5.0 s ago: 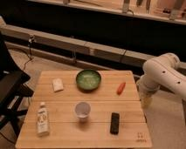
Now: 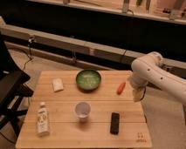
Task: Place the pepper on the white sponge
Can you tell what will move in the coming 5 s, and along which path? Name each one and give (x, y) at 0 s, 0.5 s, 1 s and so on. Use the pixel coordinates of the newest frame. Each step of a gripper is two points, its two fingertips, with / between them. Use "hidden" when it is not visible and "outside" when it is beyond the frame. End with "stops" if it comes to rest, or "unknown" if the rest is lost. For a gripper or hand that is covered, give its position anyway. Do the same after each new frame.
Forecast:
robot's right gripper: (133, 102)/(127, 83) (132, 101)/(125, 83) (130, 101)/(122, 83) (129, 100)/(121, 83) (128, 100)/(119, 84) (127, 100)/(118, 84) (127, 100)/(117, 85) (126, 100)/(116, 85) (126, 100)/(115, 86) (125, 100)/(114, 86) (124, 100)/(114, 86)

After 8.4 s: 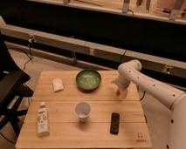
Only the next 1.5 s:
robot's right gripper: (121, 99)/(112, 85) (122, 98)/(112, 84) (123, 96)/(113, 83) (124, 95)/(115, 82)

